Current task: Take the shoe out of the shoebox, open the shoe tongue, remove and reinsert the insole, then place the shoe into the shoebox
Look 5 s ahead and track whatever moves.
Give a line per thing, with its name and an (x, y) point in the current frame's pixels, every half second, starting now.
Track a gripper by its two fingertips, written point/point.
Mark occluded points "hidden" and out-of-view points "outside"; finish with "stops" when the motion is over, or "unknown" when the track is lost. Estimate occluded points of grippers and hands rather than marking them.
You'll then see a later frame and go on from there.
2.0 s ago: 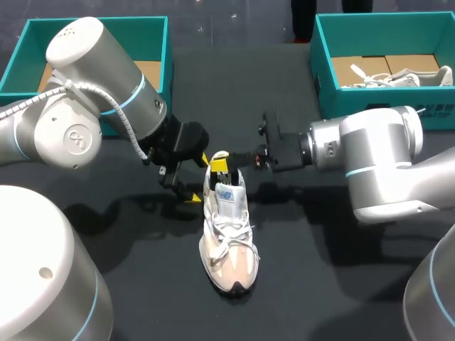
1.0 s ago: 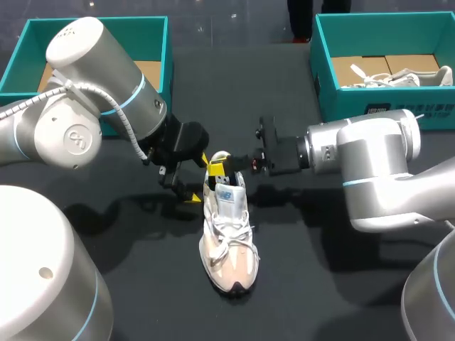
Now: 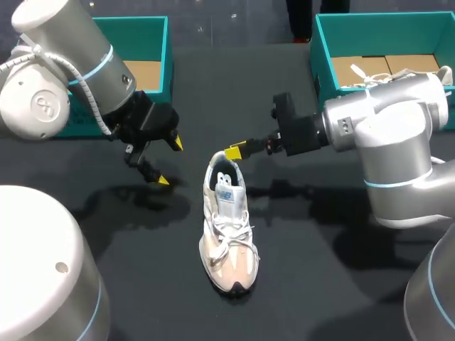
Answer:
robot's left gripper: (178, 153)/(166, 184) (160, 142)/(145, 173) (139, 125)/(119, 155) (129, 118)/(104, 146) (122, 116)/(95, 142) (115, 110)/(85, 132) stops
robot's right gripper: (224, 156)/(230, 152) (240, 140)/(248, 137) (247, 128)/(247, 128) (246, 128)/(246, 128) (224, 134)/(225, 134) (216, 148)/(217, 148) (222, 163)/(222, 163) (228, 171)/(228, 171) (228, 180)/(228, 180) (227, 186)/(227, 186) (231, 182)/(231, 182)

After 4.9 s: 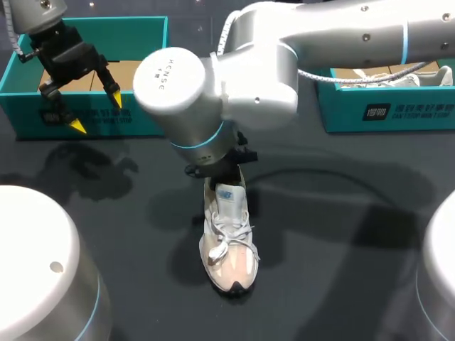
robot's right gripper: (232, 183)/(232, 183) (233, 189)/(233, 189) (235, 185)/(235, 185) (239, 193)/(239, 193) (237, 186)/(237, 186) (233, 197)/(233, 197) (227, 189)/(227, 189) (232, 189)/(233, 189) (217, 199)/(235, 198) (201, 202)/(241, 202) (202, 204)/(243, 203)

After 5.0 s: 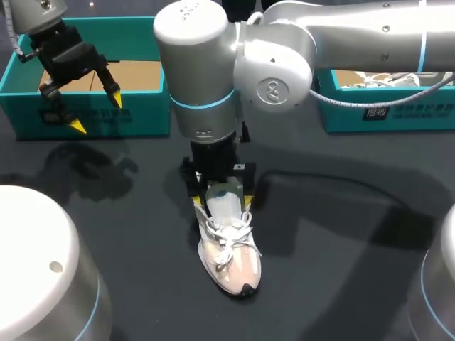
robot's right gripper: (202, 204)/(243, 203) (206, 201)/(246, 198) (195, 204)/(235, 194) (206, 210)/(239, 199) (215, 213)/(228, 206) (212, 209)/(221, 203) (215, 205)/(224, 198) (214, 202)/(223, 195) (209, 191)/(221, 165) (213, 194)/(208, 157) (208, 188)/(195, 153)

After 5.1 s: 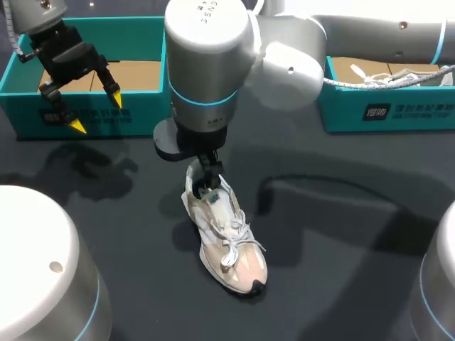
white and pink sneaker: (224, 227) (224, 227) (225, 227) (229, 225) (232, 223) (238, 216) (254, 194) (270, 172) (303, 115) (345, 65) (378, 41)
robot's right gripper: (208, 186)/(194, 152) (212, 182)/(196, 152) (207, 187)/(194, 158) (200, 188)/(191, 166) (199, 180)/(197, 174) (221, 161)/(220, 155) (250, 122)/(248, 116) (255, 118)/(253, 111) (284, 65)/(283, 58) (338, 14)/(337, 8) (351, 9)/(350, 3)

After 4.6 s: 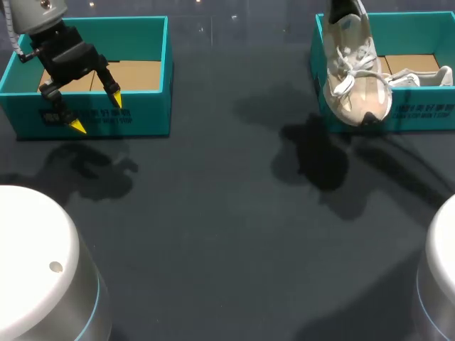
white and pink sneaker: (353, 55) (384, 38) (411, 20) (422, 13) (430, 9) (431, 6) (421, 7) (413, 6) (406, 5) (402, 5) (401, 9)
robot's right gripper: (340, 12)/(339, 7) (363, 1)/outside outside outside outside outside outside outside outside outside outside

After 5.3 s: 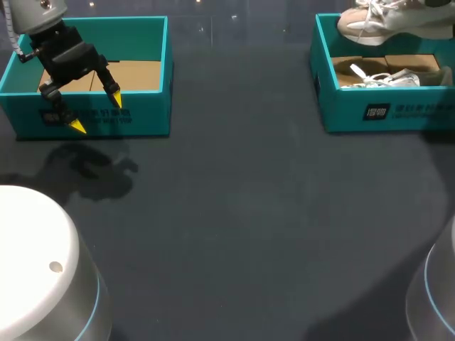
white and pink sneaker: (400, 15) (395, 28) (391, 36) (388, 42) (385, 47) (388, 56) (385, 60) stops
robot's right gripper: outside (453, 24)/outside (446, 31)/(452, 30) (444, 34)/(450, 32) (436, 43)/(443, 42) (439, 47)/(446, 45) (433, 51)/(439, 49) (430, 57)/(436, 56) (427, 56)/(439, 54) (421, 52)/(447, 47) (420, 35)/outside

